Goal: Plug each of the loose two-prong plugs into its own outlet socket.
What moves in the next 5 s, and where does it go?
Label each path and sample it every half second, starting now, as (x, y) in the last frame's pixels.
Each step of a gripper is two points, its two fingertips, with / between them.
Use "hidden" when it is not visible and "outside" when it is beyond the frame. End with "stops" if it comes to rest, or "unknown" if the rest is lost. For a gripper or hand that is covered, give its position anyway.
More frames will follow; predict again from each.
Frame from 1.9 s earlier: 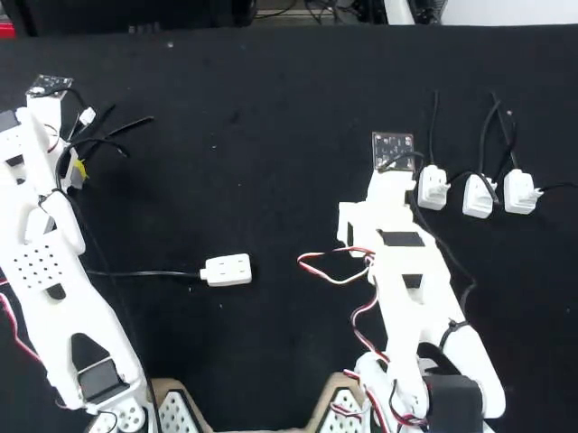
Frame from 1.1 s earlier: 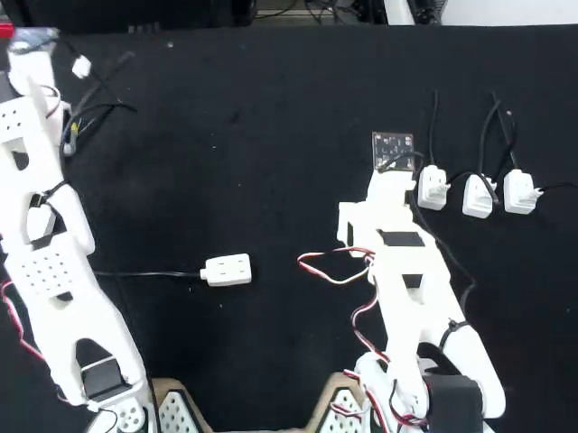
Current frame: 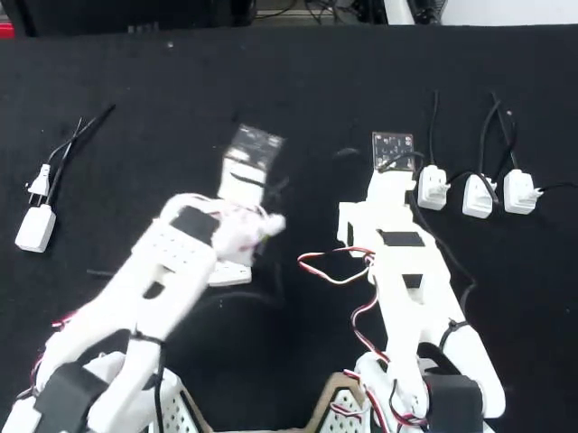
white two-prong plug with black cord: (260, 245) (262, 255) (265, 264) (266, 272) hidden hidden hidden hidden (257, 254) (241, 240) (218, 259)
left gripper: (267, 244)/(253, 237) (243, 244)/(224, 239) (220, 244)/(195, 240) (184, 240)/(155, 240) (111, 226)/(81, 235) (85, 229)/(56, 244) (85, 229)/(56, 244) (97, 229)/(67, 242) (128, 228)/(96, 237) (161, 221)/(123, 229) (198, 224)/(156, 229)
right gripper: (365, 216)/(388, 216) (345, 235)/(364, 226) (325, 253)/(341, 235) (303, 269)/(314, 243) (281, 275)/(281, 248) (278, 273)/(265, 246) (276, 273)/(264, 252) (271, 269)/(265, 257) (261, 264)/(265, 251) (242, 248)/(250, 237) (219, 268)/(228, 256)

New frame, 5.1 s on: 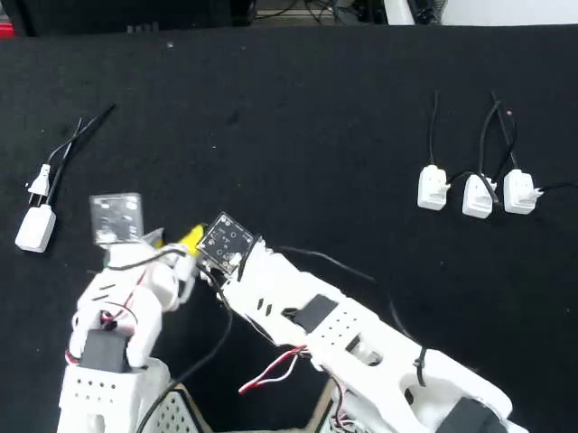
white two-prong plug with black cord: (213, 264) (216, 263) (219, 262) (219, 262) (219, 262) (219, 262) (221, 264) (247, 250) stops
left gripper: (205, 225)/(163, 229) (208, 225)/(166, 228) (210, 226)/(168, 226) (211, 226)/(168, 227) (211, 226)/(168, 227) (210, 226)/(168, 226) (187, 221)/(145, 227) (159, 216)/(119, 228) (137, 215)/(99, 232) (115, 213)/(79, 235) (109, 212)/(74, 236)
right gripper: (214, 273)/(223, 262) (217, 272)/(226, 260) (219, 270)/(228, 258) (219, 270)/(228, 258) (219, 270)/(228, 258) (211, 272)/(225, 253) (215, 272)/(228, 257) (242, 257)/(254, 246) (241, 256)/(253, 247) (240, 254)/(252, 247) (237, 250)/(251, 244)

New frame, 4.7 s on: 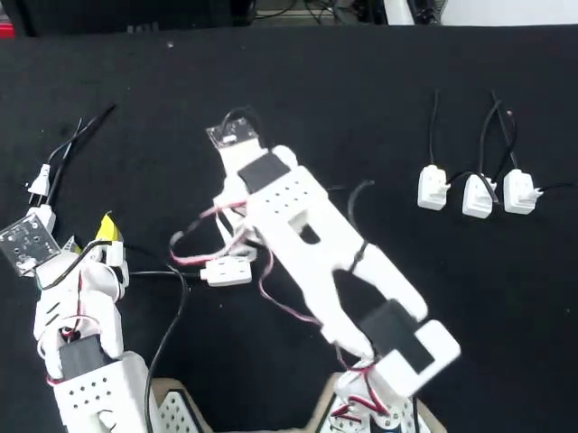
white two-prong plug with black cord: (244, 250) (244, 252) (244, 255) (243, 260) (243, 263) (243, 263) (244, 263) (243, 263) (244, 263) (242, 262) (240, 259)

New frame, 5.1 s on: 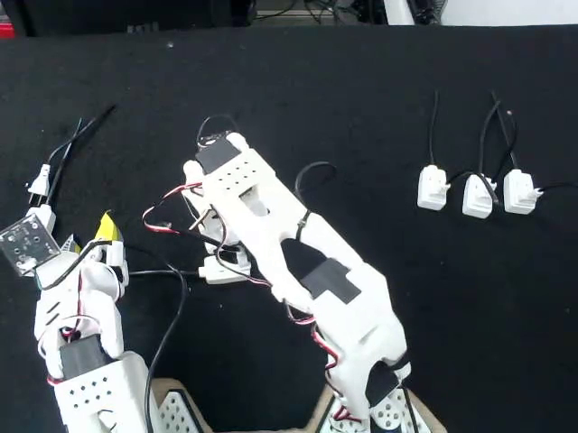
left gripper: (108, 211)/(73, 235) (108, 211)/(73, 235) (107, 211)/(71, 235) (107, 211)/(71, 235) (107, 211)/(71, 235) (107, 211)/(71, 235) (107, 211)/(71, 235) (105, 211)/(70, 236) (73, 214)/(42, 244) (68, 216)/(38, 247) (57, 222)/(29, 253)
right gripper: (232, 255)/(246, 251) (232, 255)/(246, 251) (232, 255)/(246, 251) (232, 255)/(246, 251) (231, 256)/(244, 251) (232, 256)/(246, 250) (239, 258)/(251, 248) (234, 256)/(248, 237) (235, 266)/(238, 238) (240, 284)/(233, 253) (242, 283)/(231, 256)

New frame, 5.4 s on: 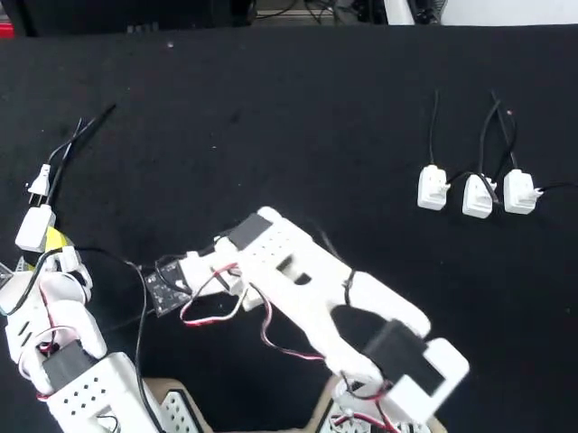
left gripper: (49, 226)/(22, 257) (49, 226)/(22, 257) (49, 226)/(22, 257) (49, 226)/(22, 257) (49, 226)/(22, 257) (49, 226)/(22, 257) (49, 226)/(22, 257) (62, 221)/(33, 251) (78, 215)/(46, 243) (99, 214)/(63, 238) (91, 203)/(51, 225)
right gripper: (243, 282)/(229, 259) (277, 249)/(280, 231) (311, 216)/(331, 204) (360, 187)/(385, 185) (373, 178)/(399, 179) (375, 176)/(405, 178) (380, 148)/(414, 151) (346, 172)/(377, 169) (303, 210)/(328, 200) (281, 236)/(304, 222) (277, 242)/(300, 228)

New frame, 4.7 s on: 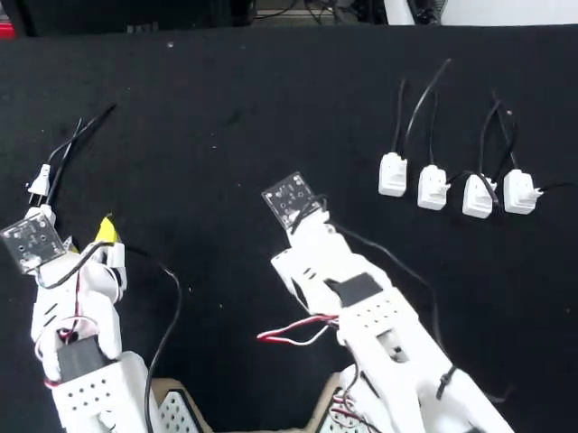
white outlet socket with black cord: (35, 228) (35, 228) (35, 228) (35, 228) (35, 228) hidden hidden (144, 279) (152, 282) (164, 287) (176, 291)
white two-prong plug with black cord: (40, 184) (40, 184) (40, 184) (40, 184) (40, 184) hidden hidden (61, 198) stops
left gripper: (108, 215)/(71, 237) (79, 195)/(38, 216) (71, 196)/(27, 210) (62, 222)/(17, 228) (60, 231)/(23, 232) (71, 234)/(40, 231) (96, 247)/(69, 240) (142, 273)/(114, 263) (163, 282)/(130, 269) (168, 279)/(126, 265) (173, 276)/(122, 262)

